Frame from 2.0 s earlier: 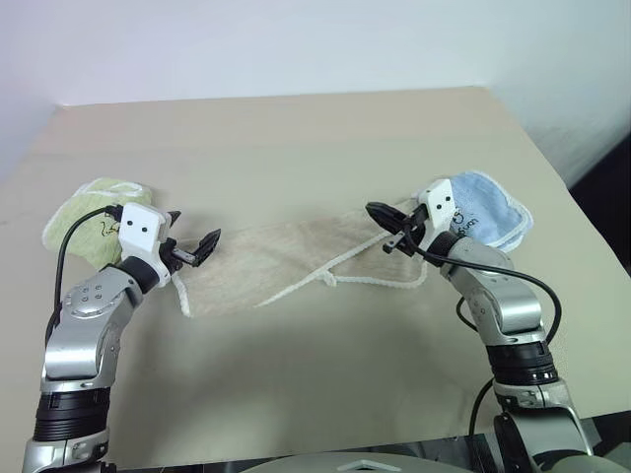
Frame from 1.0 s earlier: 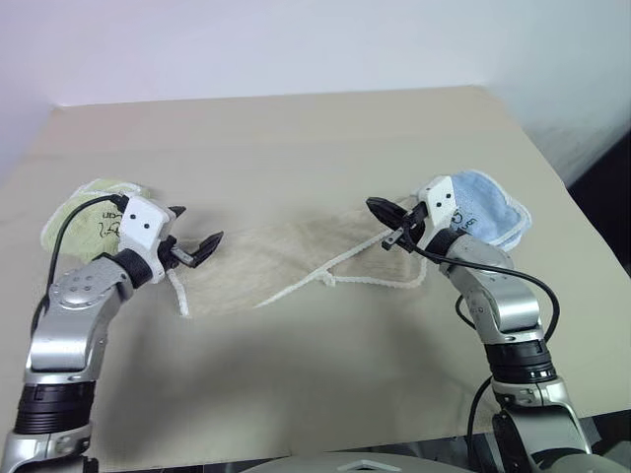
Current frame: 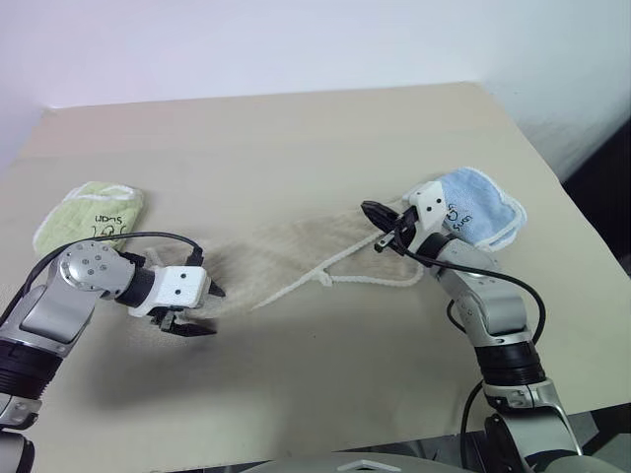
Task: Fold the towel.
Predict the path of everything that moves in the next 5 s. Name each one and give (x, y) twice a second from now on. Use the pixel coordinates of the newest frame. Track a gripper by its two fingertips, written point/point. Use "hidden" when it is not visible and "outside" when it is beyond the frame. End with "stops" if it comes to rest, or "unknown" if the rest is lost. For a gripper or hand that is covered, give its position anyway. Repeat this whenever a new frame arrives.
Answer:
beige towel: (292, 259) (293, 255) (294, 254) (294, 254) (294, 254) (294, 254) (293, 227) (289, 162) (282, 188) (282, 231) (281, 233)
left gripper: (217, 332)/(225, 295) (212, 300)/(209, 286) (195, 294)/(192, 285) (195, 291)/(192, 282) (201, 291)/(198, 282) (202, 293)/(200, 284) (190, 241)/(187, 233) (159, 112)/(154, 105) (147, 177)/(142, 172) (155, 242)/(150, 236) (168, 235)/(161, 229)
right gripper: (361, 205)/(364, 201) (365, 206)/(368, 203) (403, 214)/(404, 210) (423, 237)/(428, 198) (423, 250)/(421, 215) (413, 239)/(412, 219) (422, 200)/(423, 196) (449, 121)/(451, 116) (442, 188)/(444, 184) (424, 228)/(425, 223) (404, 204)/(404, 199)

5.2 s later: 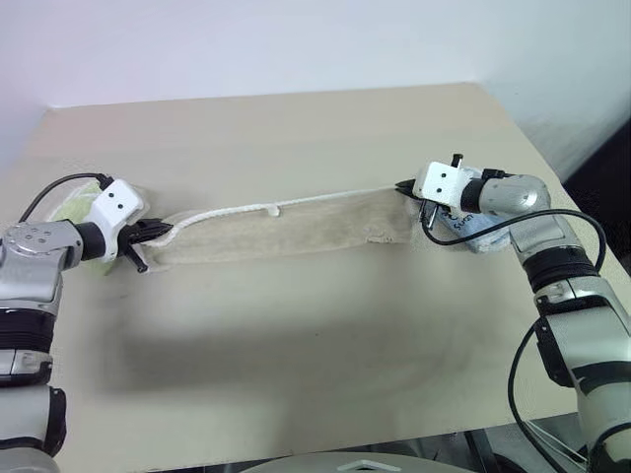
beige towel: (280, 230) (278, 231) (277, 232) (277, 232) (277, 232) (283, 231) (289, 229) (294, 229) stops
left gripper: (173, 227)/(166, 221) (168, 217)/(144, 198) (188, 212)/(158, 183) (218, 233)/(195, 198) (239, 256)/(220, 219) (244, 259)/(226, 222) (250, 262)/(232, 224) (256, 264)/(238, 228) (243, 258)/(224, 242) (231, 253)/(210, 256) (218, 246)/(201, 264)
right gripper: (395, 189)/(395, 184) (400, 182)/(414, 151) (394, 211)/(406, 196) (381, 224)/(390, 239) (368, 208)/(385, 237) (353, 215)/(365, 233) (337, 221)/(345, 228) (321, 229)/(324, 226) (329, 225)/(332, 222) (337, 221)/(340, 219) (343, 200)/(347, 197)

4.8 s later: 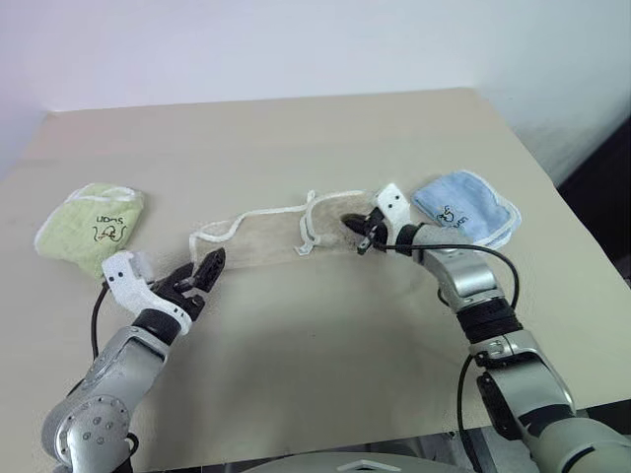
beige towel: (294, 233) (296, 233) (299, 233) (299, 233) (261, 217) (276, 218) (279, 226) (279, 226) (273, 231) stops
left gripper: (223, 249)/(201, 264) (220, 241)/(206, 259) (222, 232)/(215, 251) (219, 243)/(216, 250) (215, 203)/(213, 207) (304, 211)/(290, 204) (320, 219)/(286, 200) (255, 202)/(249, 197) (259, 230)/(254, 226) (215, 186)/(209, 184) (215, 207)/(209, 205)
right gripper: (341, 219)/(345, 217) (341, 191)/(345, 188) (338, 176)/(342, 172) (343, 189)/(346, 185) (350, 195)/(353, 192) (356, 194)/(359, 191) (358, 193)/(361, 190) (300, 193)/(303, 189) (293, 236)/(297, 233) (318, 202)/(323, 195) (310, 221)/(330, 215)

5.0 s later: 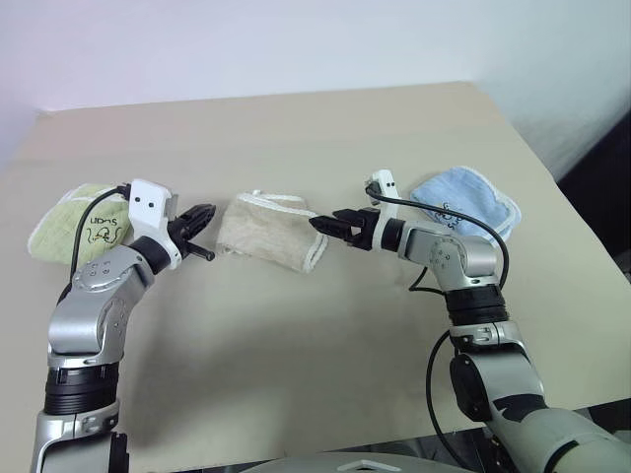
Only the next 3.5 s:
beige towel: (271, 231) (270, 231) (266, 229) (305, 213) (455, 175) (460, 198) (460, 199) (467, 201)
left gripper: (215, 207)/(209, 205) (213, 213)/(208, 211) (214, 214)/(209, 212) (220, 215)/(216, 213) (241, 216)/(236, 215) (254, 215)/(249, 213) (248, 223)/(244, 221) (228, 238)/(223, 236)
right gripper: (310, 221)/(330, 215) (277, 227)/(287, 235) (274, 220)/(281, 226) (315, 200)/(320, 204) (466, 162)/(469, 170) (474, 179)/(479, 193) (507, 172)/(548, 182) (329, 220)/(361, 195)

